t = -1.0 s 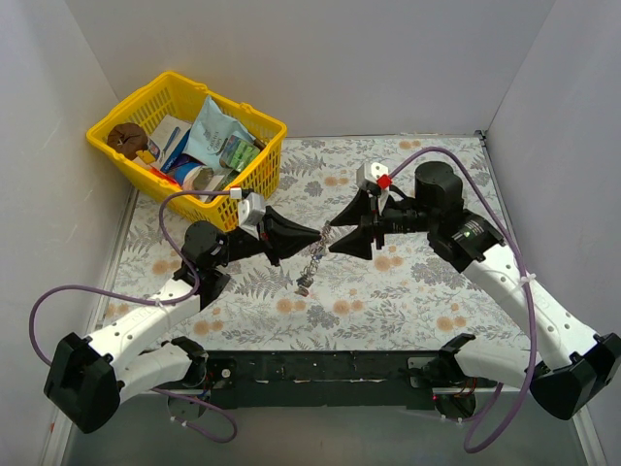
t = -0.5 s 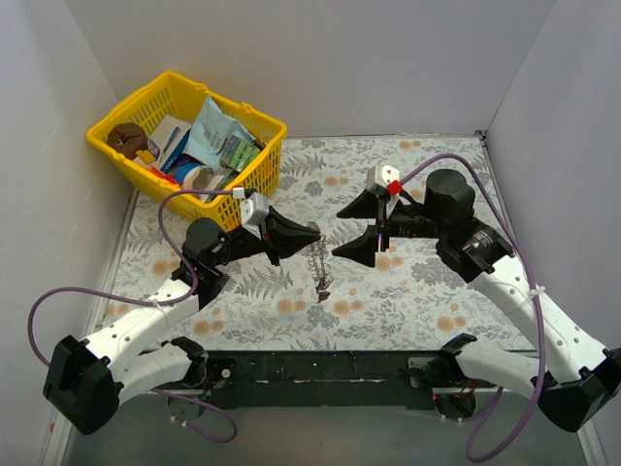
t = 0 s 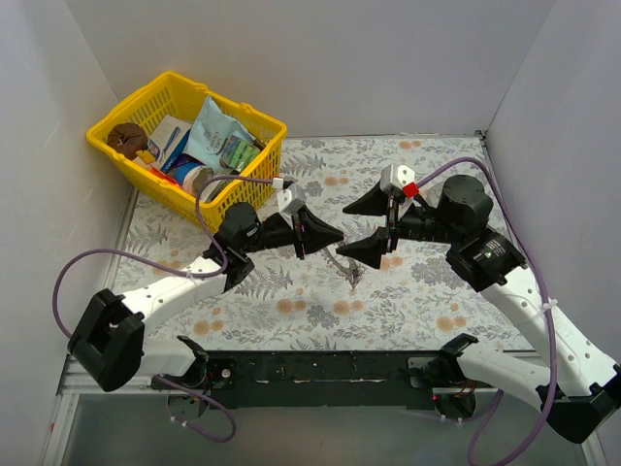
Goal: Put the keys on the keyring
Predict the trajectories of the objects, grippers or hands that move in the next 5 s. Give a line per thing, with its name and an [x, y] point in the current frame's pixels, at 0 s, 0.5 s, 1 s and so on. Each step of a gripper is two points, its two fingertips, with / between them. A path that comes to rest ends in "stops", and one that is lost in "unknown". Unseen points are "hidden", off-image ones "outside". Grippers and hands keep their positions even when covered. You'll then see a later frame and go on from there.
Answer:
metal keyring disc with keys: [343, 262] [373, 261] [364, 273] [359, 279] stops
robot's left gripper: [343, 234]/[344, 236] [376, 231]/[377, 233] [360, 252]/[361, 253] [346, 262]/[349, 266] [338, 244]/[353, 266] [313, 232]/[331, 250] [296, 236]/[316, 252] [272, 248]/[298, 251] [253, 252]/[282, 244] [250, 251]/[279, 243] [247, 244]/[278, 239]
robot's right gripper: [336, 248]/[342, 211] [338, 245]/[346, 208] [338, 245]/[346, 207] [338, 246]/[346, 208] [335, 247]/[342, 209] [331, 248]/[338, 214] [335, 251]/[349, 225] [363, 249]/[389, 236] [381, 254]/[410, 249] [385, 257]/[414, 253] [392, 255]/[423, 253]

